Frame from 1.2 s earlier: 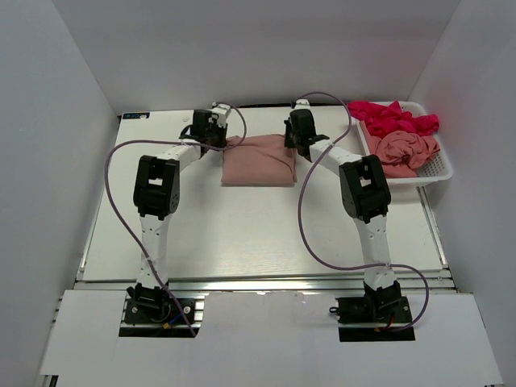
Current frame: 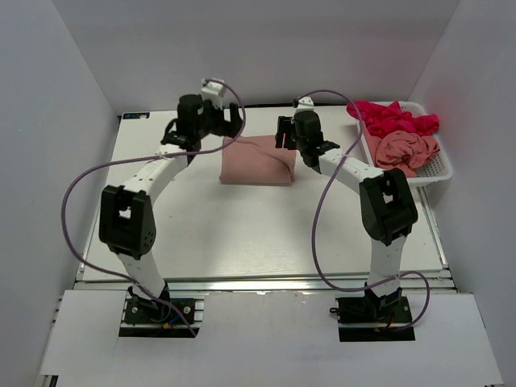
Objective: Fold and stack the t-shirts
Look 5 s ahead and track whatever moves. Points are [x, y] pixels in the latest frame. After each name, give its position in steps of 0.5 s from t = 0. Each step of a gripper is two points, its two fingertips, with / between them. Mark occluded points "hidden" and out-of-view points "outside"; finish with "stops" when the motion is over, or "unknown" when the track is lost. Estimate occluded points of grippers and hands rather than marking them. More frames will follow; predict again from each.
folded dusty pink t-shirt: [258, 160] [258, 160] [258, 160] [258, 160] [258, 160] [258, 160] [234, 157] [203, 154] [178, 156] [152, 159] [142, 160]
robot's left gripper: [221, 116]/[242, 122] [228, 152]/[247, 156] [231, 153]/[250, 157] [222, 153]/[243, 157] [216, 161]/[236, 164] [229, 164]/[229, 164] [212, 151]/[212, 151] [164, 150]/[164, 150] [143, 157]/[143, 157] [109, 168]/[109, 168] [99, 160]/[121, 152]
robot's right gripper: [277, 137]/[294, 136] [267, 145]/[283, 144] [266, 154]/[282, 155] [284, 144]/[303, 144] [294, 151]/[314, 153] [290, 150]/[310, 151] [283, 152]/[303, 153] [278, 155]/[298, 155] [277, 156]/[298, 156] [277, 158]/[298, 158] [274, 162]/[295, 161]

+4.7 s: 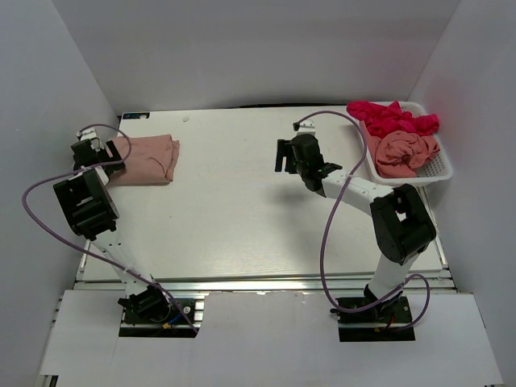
folded dusty pink t-shirt: [142, 160] [142, 160] [142, 160] [142, 160] [143, 149] [149, 131] stops
robot's left gripper: [98, 169]/[118, 162] [95, 151]/[120, 145] [126, 204]/[148, 198] [127, 188]/[147, 184] [126, 172]/[147, 168] [144, 156]/[164, 154] [139, 161]/[160, 160] [131, 159]/[152, 158] [129, 154]/[150, 152] [129, 153]/[149, 152] [123, 140]/[149, 138]
robot's right gripper: [277, 160]/[298, 160] [271, 163]/[292, 162] [271, 165]/[292, 163] [271, 165]/[292, 163] [269, 164]/[290, 162] [269, 166]/[289, 163] [270, 167]/[290, 164] [273, 171]/[294, 169] [274, 171]/[295, 168] [276, 176]/[297, 173] [277, 175]/[299, 172]

